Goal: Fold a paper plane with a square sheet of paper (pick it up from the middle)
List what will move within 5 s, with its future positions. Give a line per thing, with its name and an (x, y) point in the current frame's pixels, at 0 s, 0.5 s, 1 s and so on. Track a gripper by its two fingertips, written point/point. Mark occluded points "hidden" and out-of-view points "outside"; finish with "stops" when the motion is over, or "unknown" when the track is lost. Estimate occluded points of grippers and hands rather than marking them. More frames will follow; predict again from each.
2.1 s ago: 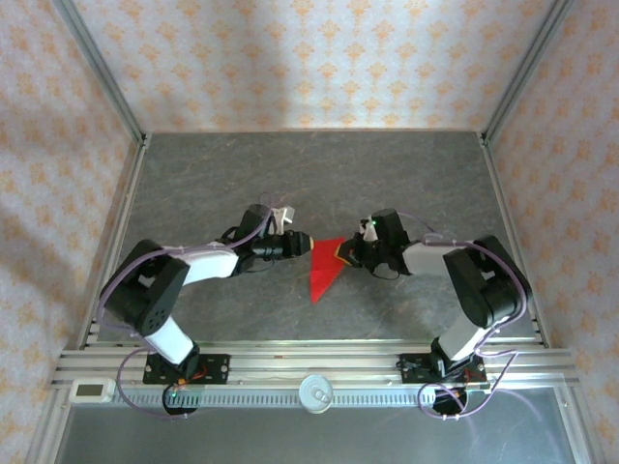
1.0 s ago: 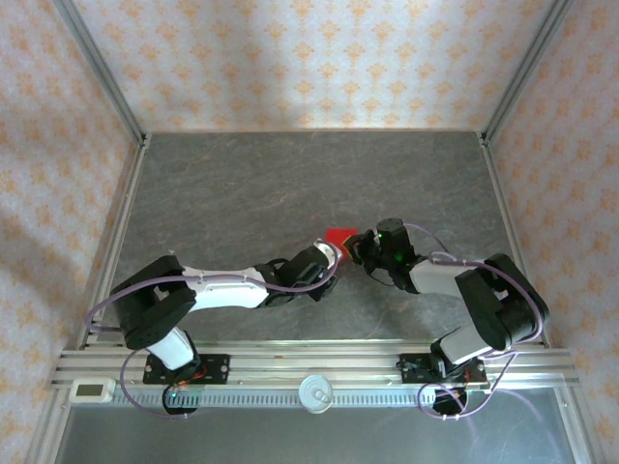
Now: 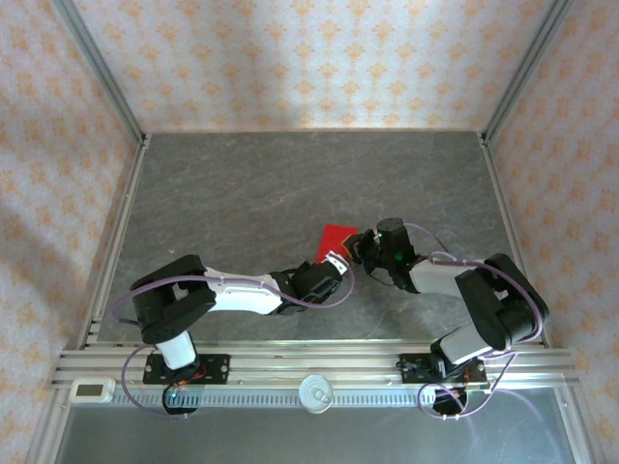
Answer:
red folded paper: (332, 249) (332, 249) (337, 250) (339, 252) (348, 256) (343, 251) (336, 249) (342, 251) (351, 255) stops
robot's left gripper: (319, 270)/(324, 275) (320, 271)/(322, 273) (319, 275)/(319, 275) (320, 276)/(320, 276) (330, 279)/(330, 280) (333, 276)/(333, 276) (323, 275)/(323, 275) (335, 279)/(336, 279) (340, 280)/(340, 280) stops
robot's right gripper: (343, 244)/(343, 244) (343, 243)/(343, 243) (359, 234)/(364, 240) (382, 240)/(387, 247) (378, 247)/(383, 254) (366, 253)/(369, 256) (365, 256)/(367, 258) (357, 256)/(358, 257) (353, 261)/(353, 261) (350, 255)/(350, 255) (349, 253)/(349, 253)

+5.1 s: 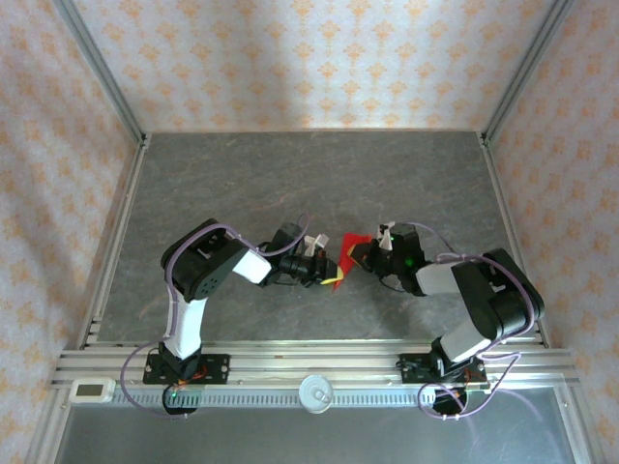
robot's left gripper: (342, 277)/(342, 276) (342, 275)/(342, 275) (342, 275)/(342, 275) (339, 275)/(343, 273) (339, 277)/(341, 277) (328, 268)/(336, 267) (350, 262)/(352, 262) (347, 272)/(349, 272) (345, 277)/(347, 277) (342, 284)/(344, 284) (337, 295)/(339, 296)

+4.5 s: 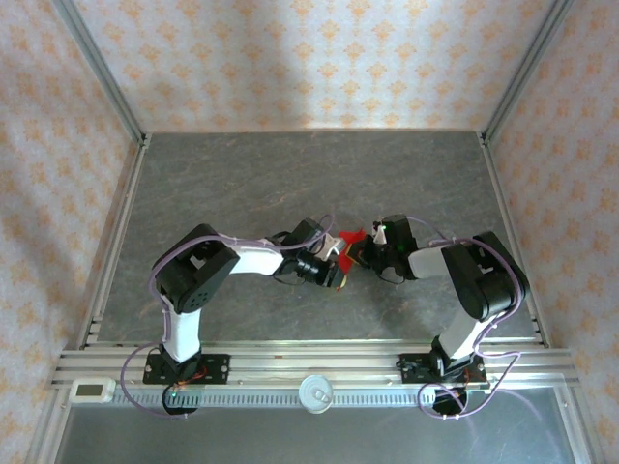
red folded paper: (348, 251) (348, 251) (348, 251) (348, 251) (345, 255) (342, 260) stops
robot's left gripper: (342, 284)/(344, 284) (337, 295)/(339, 296) (336, 285)/(336, 285) (351, 268)/(351, 268) (342, 276)/(343, 276) (338, 281)/(338, 281) stops
robot's right gripper: (348, 254)/(348, 254) (348, 254)/(348, 254) (348, 254)/(348, 254) (348, 254)/(348, 254) (352, 251)/(352, 251) (342, 254)/(342, 254) (344, 260)/(344, 260) (349, 249)/(349, 249) (356, 242)/(356, 242) (365, 227)/(365, 227) (345, 255)/(345, 255)

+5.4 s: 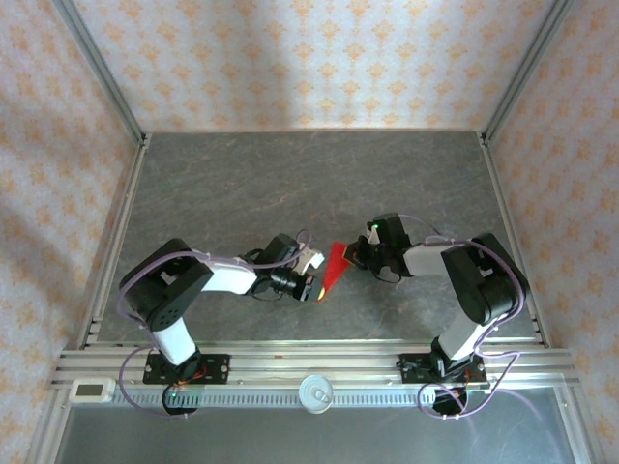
red folded paper: (338, 263) (338, 263) (338, 263) (339, 262) (339, 260) (341, 259) (341, 259) (341, 257) (340, 251) (323, 243) (313, 249)
robot's left gripper: (322, 295)/(322, 295) (330, 282)/(330, 282) (345, 271)/(345, 271) (325, 291)/(326, 291) (310, 292)/(311, 292) (319, 257)/(321, 257) (324, 263)/(328, 263) (330, 263)/(335, 262) (336, 262)/(337, 262) (316, 242)/(318, 242) (307, 252)/(308, 253)
robot's right gripper: (345, 256)/(345, 256) (346, 255)/(346, 255) (346, 255)/(346, 255) (346, 256)/(346, 256) (347, 251)/(347, 251) (364, 255)/(368, 259) (355, 264)/(359, 268) (355, 266)/(359, 269) (356, 262)/(361, 266) (339, 248)/(346, 255) (319, 255)/(323, 258)

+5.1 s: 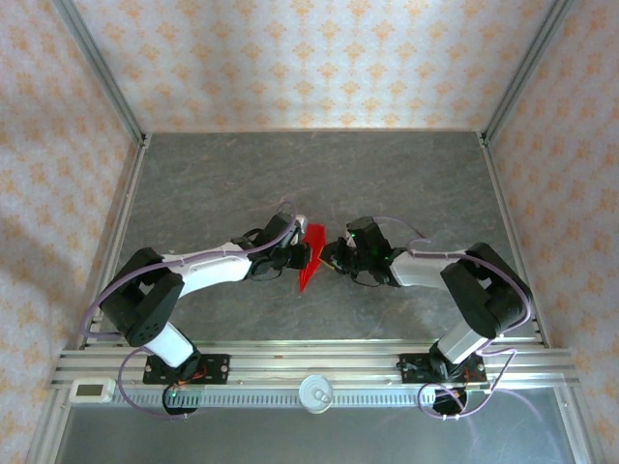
red folded paper: (311, 250) (311, 253) (311, 254) (310, 254) (309, 254) (308, 252) (303, 246) (300, 242) (300, 241) (298, 240) (295, 244)
robot's left gripper: (305, 253)/(308, 254) (302, 253)/(312, 254) (301, 254)/(312, 255) (302, 261)/(311, 262) (303, 266)/(309, 267) (304, 269)/(306, 270) (301, 250)/(301, 250) (295, 255)/(298, 255) (290, 254)/(300, 255) (287, 255)/(299, 254) (285, 247)/(299, 245)
robot's right gripper: (320, 257)/(322, 259) (320, 259)/(320, 259) (320, 259)/(320, 259) (320, 259)/(320, 260) (320, 259)/(320, 260) (319, 259)/(323, 262) (353, 258)/(360, 264) (354, 265)/(361, 270) (354, 265)/(361, 271) (354, 265)/(361, 271) (366, 246)/(375, 251)

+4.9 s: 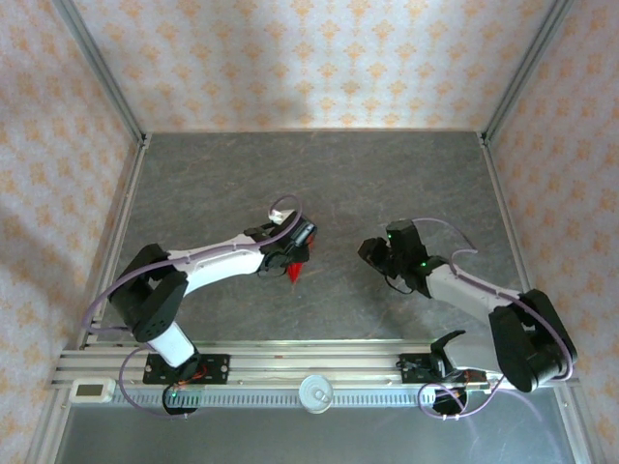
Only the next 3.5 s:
robot's left gripper: (286, 250)/(301, 248) (249, 233)/(268, 229) (172, 232)/(205, 215) (166, 225)/(200, 212) (174, 219)/(208, 212) (181, 216)/(215, 211) stops
robot's right gripper: (361, 250)/(369, 256) (411, 212)/(434, 224) (430, 221)/(456, 232) (424, 212)/(455, 222) stops

